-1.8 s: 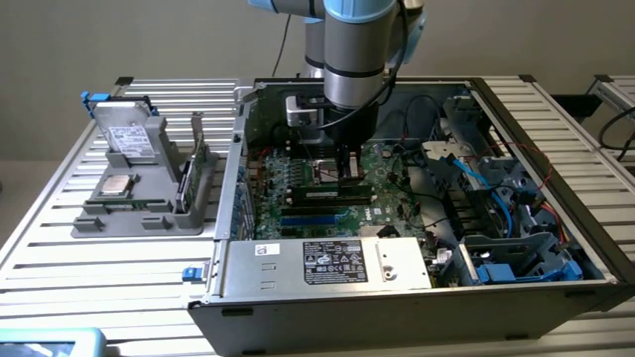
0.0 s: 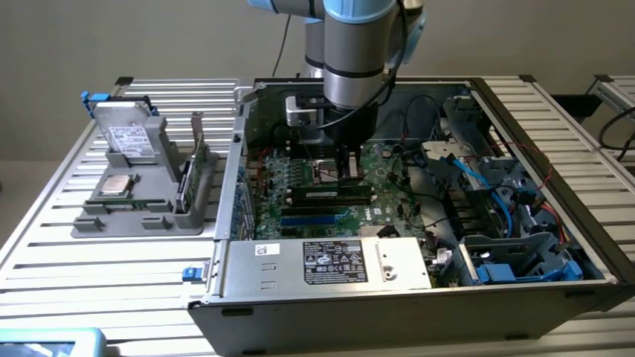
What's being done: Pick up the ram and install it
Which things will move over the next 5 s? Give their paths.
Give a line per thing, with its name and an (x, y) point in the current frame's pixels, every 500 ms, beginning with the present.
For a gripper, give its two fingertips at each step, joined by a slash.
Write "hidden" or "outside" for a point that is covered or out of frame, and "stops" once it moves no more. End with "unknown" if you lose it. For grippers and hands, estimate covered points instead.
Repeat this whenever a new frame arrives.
gripper: (343, 191)/(344, 192) (343, 191)/(344, 192) (343, 191)/(343, 193) (343, 191)/(343, 193) (343, 192)/(343, 193) (343, 192)/(343, 193) (342, 189)/(344, 196) (345, 186)/(347, 194) (351, 182)/(353, 190) stops

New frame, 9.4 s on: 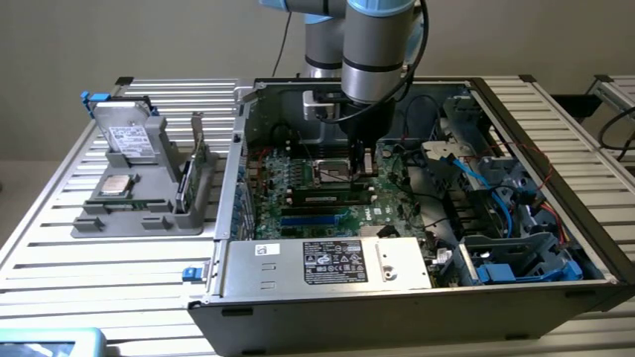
gripper: (356, 189)/(356, 190) (356, 190)/(356, 190) (357, 190)/(357, 190) (356, 191)/(357, 191) (356, 191)/(356, 192) (356, 192)/(356, 192) (356, 192)/(356, 192) (355, 189)/(355, 189) (344, 187)/(344, 188) (331, 188)/(331, 188) (325, 190)/(325, 190)

